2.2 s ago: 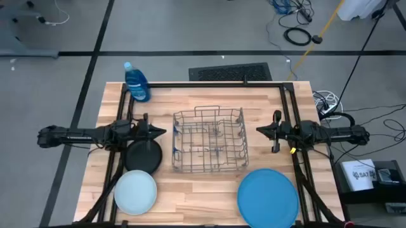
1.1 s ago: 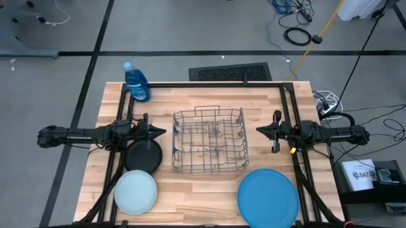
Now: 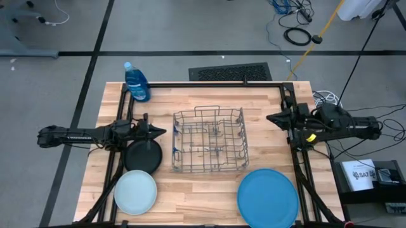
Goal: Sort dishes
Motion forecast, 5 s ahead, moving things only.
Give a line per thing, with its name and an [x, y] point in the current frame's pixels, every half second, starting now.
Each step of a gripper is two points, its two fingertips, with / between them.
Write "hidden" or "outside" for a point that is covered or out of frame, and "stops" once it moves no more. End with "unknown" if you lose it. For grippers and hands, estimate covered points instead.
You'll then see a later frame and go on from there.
robot's left gripper: [166, 132]/[166, 132] [166, 132]/[166, 132] [166, 125]/[166, 126] [164, 120]/[164, 120] stops
robot's right gripper: [265, 118]/[265, 118] [258, 153]/[257, 149] [259, 168]/[259, 161] [261, 171]/[260, 164] [259, 174]/[259, 167] [259, 175]/[259, 168] [259, 169]/[259, 168] [265, 160]/[266, 159] [261, 162]/[262, 154] [255, 166]/[255, 160] [252, 163]/[251, 160]

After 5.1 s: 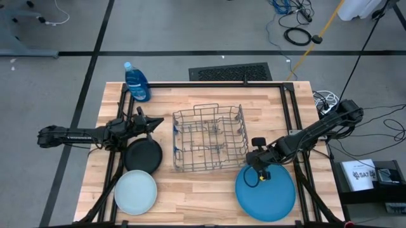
blue plate: [265, 192] [266, 192] [267, 189] [270, 184] [270, 186] [270, 186] [270, 186] [270, 185] [273, 180] [276, 172] [278, 168]
robot's right gripper: [252, 163]/[251, 160] [253, 162]/[253, 162] [259, 156]/[259, 156] [260, 150]/[260, 149] [259, 154]/[259, 154] [264, 161]/[263, 150] [265, 159]/[264, 152] [264, 155]/[264, 154] [264, 148]/[264, 148] [267, 141]/[267, 140] [269, 137]/[269, 137]

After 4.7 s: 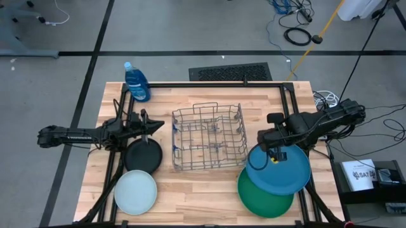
blue plate: [278, 168] [277, 167] [276, 166] [274, 164] [273, 163] [274, 162] [274, 161] [273, 165] [271, 169] [240, 155] [208, 141]
wire dish rack: [209, 137] [209, 137] [209, 137] [209, 137] [209, 137] [209, 137] [209, 137] [206, 137] [204, 137] [202, 137] [200, 137]
robot's left gripper: [165, 123]/[165, 123] [164, 121]/[164, 122] [164, 121]/[165, 121] [166, 123]/[166, 123] [166, 123]/[167, 123] [166, 123]/[166, 123] [166, 123]/[166, 123] [166, 123]/[166, 123] [166, 123]/[166, 123] [163, 123]/[163, 123] [170, 124]/[169, 132]
robot's right gripper: [270, 139]/[270, 139] [269, 136]/[269, 136] [268, 141]/[268, 141] [250, 171]/[252, 163] [255, 177]/[259, 168] [256, 177]/[259, 170] [259, 172]/[259, 172] [262, 170]/[262, 170] [272, 175]/[272, 175] [259, 173]/[258, 173] [232, 154]/[232, 154]

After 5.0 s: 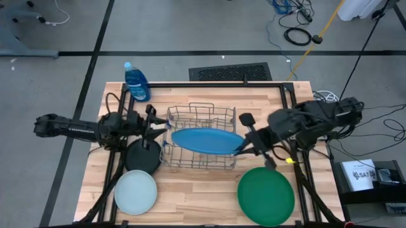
blue plate: [207, 141] [207, 146] [204, 145] [202, 143] [194, 131] [181, 118] [167, 108] [162, 109] [164, 120] [158, 121] [159, 123]
robot's left gripper: [169, 123]/[168, 131] [178, 136]/[175, 144] [177, 139]/[174, 148] [177, 144]/[176, 145] [174, 142]/[174, 143] [160, 117]/[160, 117] [157, 115]/[157, 115] [151, 109]/[151, 109] [157, 118]/[158, 118] [152, 117]/[153, 117] [154, 120]/[154, 120]
robot's right gripper: [233, 154]/[233, 154] [231, 158]/[231, 158] [229, 157]/[229, 157] [227, 155]/[226, 153] [232, 151]/[229, 141] [244, 138]/[242, 125] [246, 135]/[245, 122] stops

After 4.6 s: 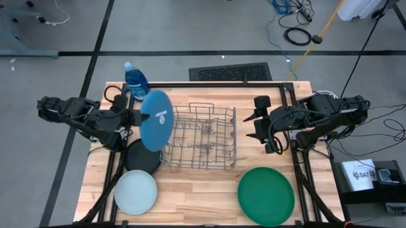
blue plate: [157, 121] [159, 124] [162, 126] [163, 128] [161, 127] stops
robot's left gripper: [150, 116]/[150, 116] [156, 121]/[156, 121] [160, 125]/[161, 125] [160, 129]/[161, 129] [155, 126]/[159, 127] [148, 110]/[150, 112] [152, 105]/[155, 109] [167, 115]/[169, 120] [169, 120]/[171, 126] stops
robot's right gripper: [246, 134]/[243, 122] [245, 134]/[243, 121] [245, 134]/[243, 122] [245, 134]/[243, 122] [245, 134]/[242, 122] [246, 134]/[244, 122] [254, 155]/[253, 145] [259, 172]/[260, 163] [257, 171]/[257, 163] [254, 170]/[254, 166] [255, 172]/[254, 166]

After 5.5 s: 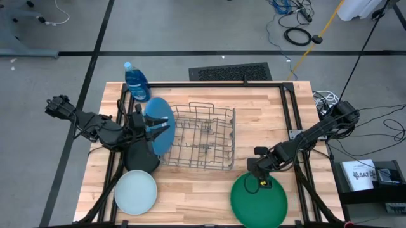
green plate: [259, 201] [263, 191] [263, 182] [262, 179] [262, 178] [262, 178] [260, 175] stops
robot's right gripper: [256, 172]/[255, 171] [260, 162]/[260, 162] [261, 153]/[261, 153] [260, 152]/[260, 152] [246, 189]/[247, 181] [247, 201]/[248, 194] [247, 200]/[248, 195] [247, 198]/[247, 198] [240, 189]/[241, 188] stops

